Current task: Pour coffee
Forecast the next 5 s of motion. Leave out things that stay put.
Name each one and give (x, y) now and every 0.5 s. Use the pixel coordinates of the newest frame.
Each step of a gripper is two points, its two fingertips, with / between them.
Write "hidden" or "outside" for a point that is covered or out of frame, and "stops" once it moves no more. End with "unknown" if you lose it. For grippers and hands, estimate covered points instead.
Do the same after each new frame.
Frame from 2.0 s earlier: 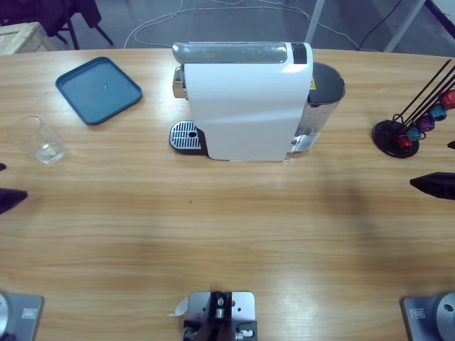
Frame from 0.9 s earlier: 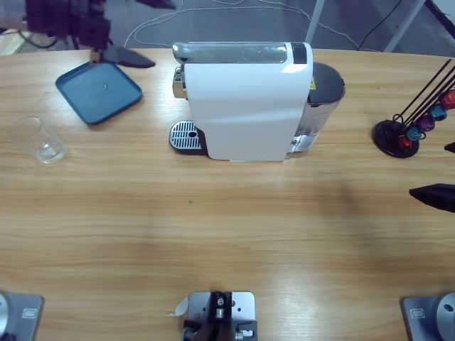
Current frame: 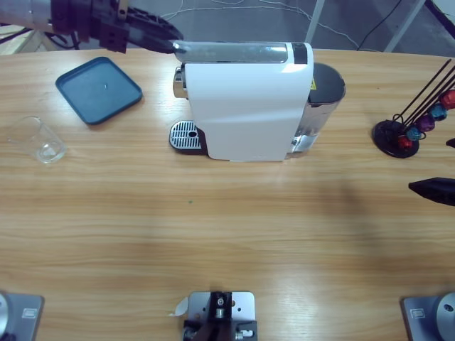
chrome coffee machine lever: (230, 52) (258, 31) (284, 16) stops
red coffee capsule: (449, 99) (449, 99) (449, 99) (449, 99) (449, 99) (449, 99) (449, 99) (452, 91) hidden (403, 25) (224, 34)
left gripper: (176, 50)/(183, 38) outside outside (139, 129)/(104, 80) (140, 127)/(104, 80) (144, 127)/(107, 83) (147, 127)/(110, 84) (148, 128)/(111, 85) (150, 127)/(112, 85) (131, 131)/(94, 87) (97, 143)/(60, 96)
right gripper: (408, 185)/(446, 143) (416, 172)/(449, 134) (437, 141)/(454, 110) (446, 108)/(454, 85) (435, 100)/(454, 82) (433, 103)/(453, 87) (436, 102)/(448, 93) (444, 93)/(452, 86) outside (392, 42)/(411, 18) (228, 48)/(233, 28)

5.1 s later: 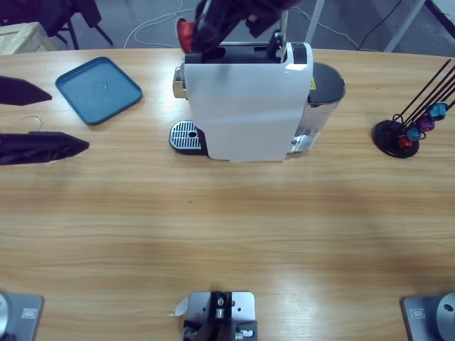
chrome coffee machine lever: (284, 16) (284, 16) (284, 16) (284, 16) (284, 16) (284, 16) (284, 16) (284, 16) (284, 16) (277, 16) (264, 16)
red coffee capsule: (188, 36) (209, 45) (202, 38) (206, 40) (213, 46) (211, 51) (212, 49) hidden hidden hidden hidden
left gripper: (90, 145)/(53, 98) (91, 142)/(53, 97) (92, 146)/(54, 102) (93, 146)/(55, 102) (93, 145)/(55, 101) (94, 145)/(56, 101) (97, 148)/(58, 104) (99, 149)/(61, 107) (99, 148)/(61, 106) (84, 147)/(47, 105) (58, 144)/(25, 102)
right gripper: (195, 50)/(197, 30) (211, 55)/(214, 38) (203, 50)/(206, 33) (207, 52)/(210, 35) (212, 57)/(218, 33) (207, 58)/(219, 17) (215, 40)/(213, 33) (220, 36)/(218, 30) (291, 25)/(289, 19) outside outside

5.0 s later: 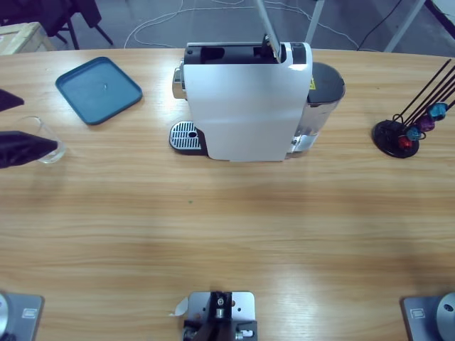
chrome coffee machine lever: (264, 16) (228, 45) (230, 53) stops
clear glass cup: (38, 140) (38, 140) (38, 140) (38, 140) (38, 140) (38, 140) (38, 140) (42, 137) (75, 132) (116, 127) (156, 123)
left gripper: (58, 144)/(25, 102) (58, 148)/(25, 106) (59, 154)/(26, 111) (25, 138)/(8, 105) (17, 126)/(0, 105) (37, 126)/(13, 114) (56, 132)/(35, 126) (66, 132)/(43, 128) (98, 134)/(79, 123) (136, 137)/(123, 116) (173, 140)/(166, 110)
right gripper: outside (181, 40)/(181, 32) (186, 55)/(186, 47) (233, 67)/(260, 51) (282, 118)/(329, 93) (284, 151)/(331, 126) (273, 162)/(318, 138) (268, 168)/(312, 146) (287, 172)/(332, 149) (313, 176)/(357, 151) (338, 180)/(382, 153)

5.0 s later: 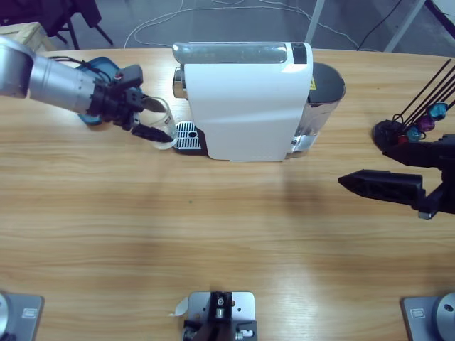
clear glass cup: (156, 123) (178, 123) (178, 121) stops
left gripper: (173, 140)/(166, 110) (193, 140)/(186, 109) (195, 138)/(188, 107) (172, 143)/(162, 109) (119, 153)/(102, 114) (118, 159)/(99, 119) stops
right gripper: (338, 180)/(382, 153) (335, 181)/(379, 155) (334, 178)/(379, 153) (343, 130)/(377, 111) (368, 14)/(373, 7) (312, 22)/(313, 17) (299, 31)/(299, 26) (296, 40)/(297, 35) (298, 43)/(299, 38) (301, 45)/(302, 40) (294, 33)/(295, 28)

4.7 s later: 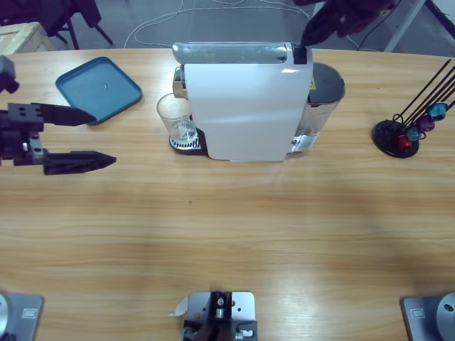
left gripper: (117, 159)/(97, 119) (117, 160)/(98, 121) (118, 162)/(98, 123) (117, 165)/(97, 127) (117, 170)/(97, 132) (114, 171)/(94, 133) (88, 165)/(65, 131) (76, 184)/(55, 147) (72, 182)/(46, 144) (68, 171)/(38, 135) (66, 170)/(37, 134)
right gripper: (302, 46)/(303, 41) (288, 24)/(289, 19) (280, 11)/(281, 6) outside (416, 176)/(454, 141) (395, 178)/(437, 146) (403, 179)/(447, 145) (407, 179)/(451, 145) stops

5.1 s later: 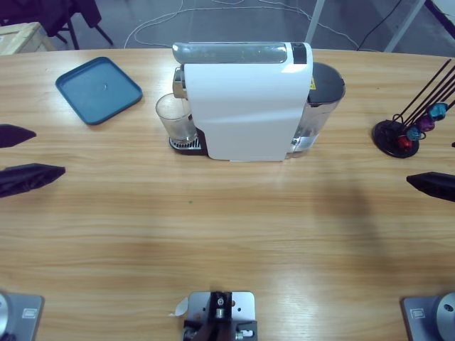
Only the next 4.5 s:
left gripper: (65, 170)/(36, 134) (68, 173)/(38, 137) (112, 144)/(85, 106) (141, 128)/(117, 91) (160, 122)/(139, 88) (174, 117)/(155, 86) (171, 121)/(151, 88) (183, 122)/(163, 89) (194, 124)/(175, 90) (193, 127)/(175, 95)
right gripper: (406, 178)/(451, 145) (406, 178)/(451, 145) (400, 179)/(446, 146) (390, 179)/(436, 146) (377, 179)/(423, 146) (366, 179)/(411, 147) (363, 183)/(408, 151) stops

